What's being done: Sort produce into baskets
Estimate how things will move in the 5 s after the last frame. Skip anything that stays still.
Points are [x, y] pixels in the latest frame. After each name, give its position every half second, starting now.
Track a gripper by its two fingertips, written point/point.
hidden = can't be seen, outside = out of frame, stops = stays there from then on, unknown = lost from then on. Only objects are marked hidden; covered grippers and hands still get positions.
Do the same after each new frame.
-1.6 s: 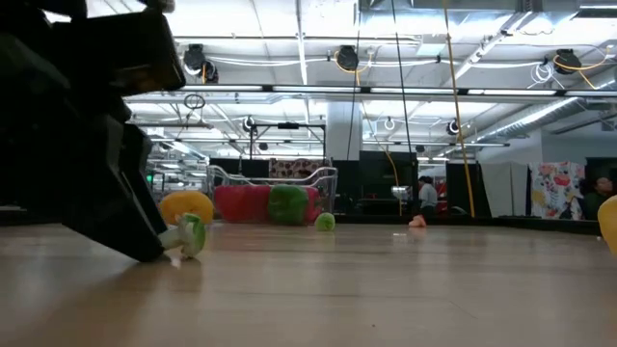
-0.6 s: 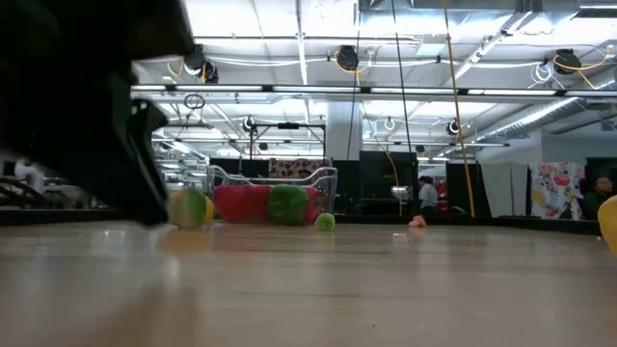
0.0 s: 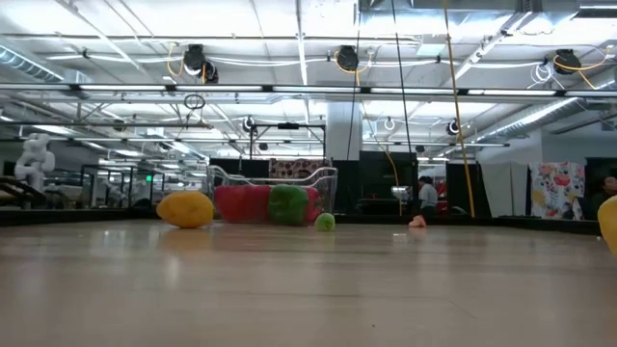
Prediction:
robot's left gripper: outside outside outside outside outside [175, 10]/[167, 14] [176, 11]/[168, 15] [179, 8]/[173, 13] [177, 8]/[169, 12] stops
robot's right gripper: outside outside outside [418, 114]/[414, 107] [412, 156]/[408, 150] [418, 193]/[411, 186] [424, 207]/[420, 199] [393, 182]/[409, 173] [391, 212]/[414, 200] [402, 219]/[424, 207] [404, 225]/[426, 215]

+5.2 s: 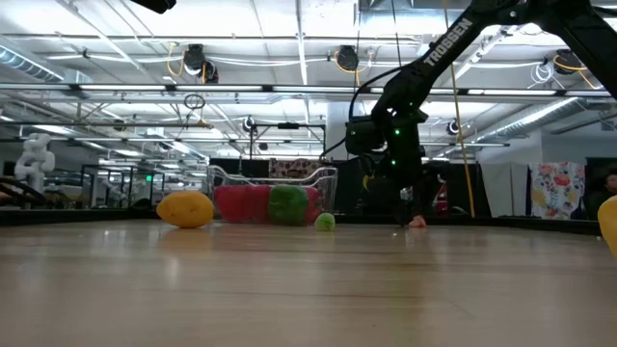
red and pink strawberry half: [417, 222] [418, 222] [419, 222] [415, 223] [403, 222] [298, 152] [202, 55] hidden hidden hidden [187, 0]
robot's left gripper: [175, 6]/[166, 11] [174, 7]/[166, 11] [174, 7]/[166, 11] [174, 7]/[166, 11] [174, 7]/[166, 11] [184, 9]/[179, 11] outside outside outside outside [182, 27]/outside
robot's right gripper: [405, 225]/[425, 216] [410, 224]/[423, 217] [411, 224]/[422, 218] [413, 225]/[424, 217] [394, 224]/[405, 217] [289, 146]/[299, 150] [195, 36]/[208, 48] outside outside outside outside

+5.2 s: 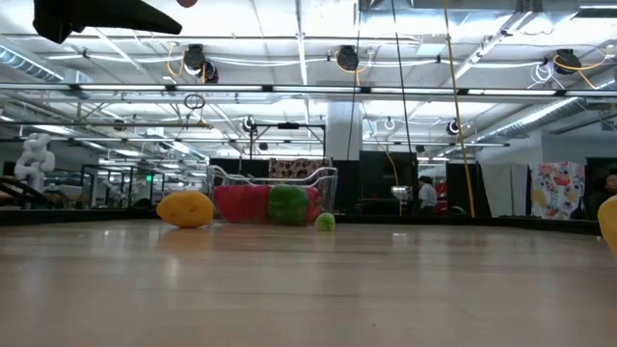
red and pink strawberry half: [187, 0] [188, 2] [188, 2] [189, 13] [208, 83] [292, 216] [298, 226] stops
robot's left gripper: [183, 29]/outside [187, 32]/outside [189, 27]/outside [189, 26]/outside [189, 26]/outside [190, 77]/[208, 52] [264, 154]/[284, 151] [285, 202]/[284, 217] [294, 208]/[290, 221] [296, 213]/[292, 225] [294, 216]/[292, 223]
robot's right gripper: outside outside outside outside outside [278, 17]/[282, 12] outside outside/[411, 7] stops

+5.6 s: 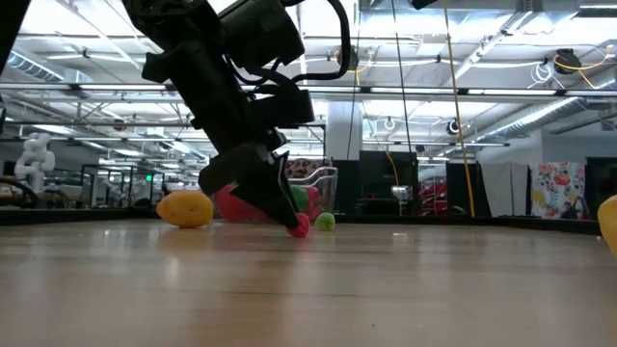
red and pink strawberry half: [298, 226] [298, 226] [298, 226] [279, 210] [250, 187] hidden hidden hidden hidden hidden hidden
robot's left gripper: [294, 216]/[292, 223] [293, 216]/[291, 223] [293, 216]/[291, 223] [293, 217]/[291, 222] [158, 119]/[148, 112] outside outside outside outside outside outside
robot's right gripper: [424, 1]/[414, 8] [424, 1]/[414, 8] [424, 1]/[414, 8] [424, 1]/[413, 8] [424, 1]/[415, 9] outside [348, 111]/[347, 106] [320, 147]/[323, 144] [328, 192]/[334, 188] [321, 211]/[327, 207] [324, 231]/[330, 224]

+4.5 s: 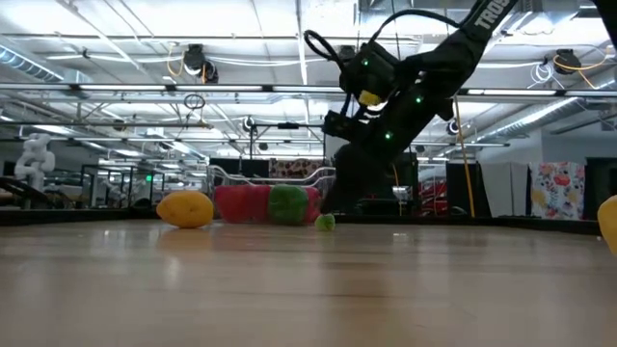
small green brussels sprout: [325, 223] [325, 223] [325, 223] [316, 190] [292, 110] [283, 7] hidden hidden hidden hidden hidden
robot's left gripper: outside outside outside outside outside/[145, 5] outside outside/[268, 8] outside outside/[282, 3] [278, 0]/[280, 3] outside
robot's right gripper: [321, 211]/[327, 207] [324, 231]/[330, 224] [326, 228]/[330, 223] [326, 226]/[328, 223] [292, 109]/[290, 118] outside/[282, 10] outside outside outside outside outside/[269, 30]

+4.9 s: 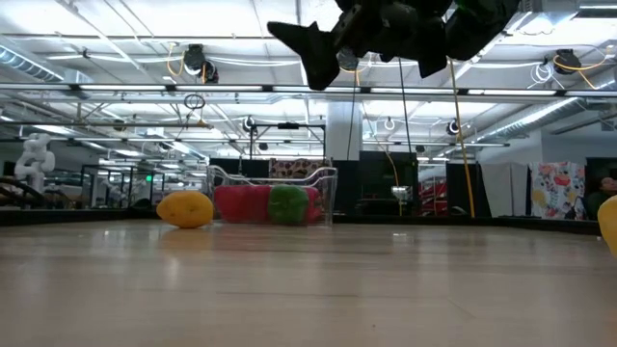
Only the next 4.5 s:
yellow lemon: [185, 209] [185, 209] [185, 209] [185, 209] [185, 209] [181, 209] [172, 209] [163, 209] [153, 208] [164, 203]
robot's right gripper: outside/[270, 20] [307, 9]/[278, 68] [296, 41]/[279, 91] [268, 74]/[272, 99] [182, 152]/[197, 151] [173, 201]/[186, 194] [188, 217]/[197, 208] [164, 201]/[177, 195] [157, 210]/[167, 203] [169, 199]/[177, 196]

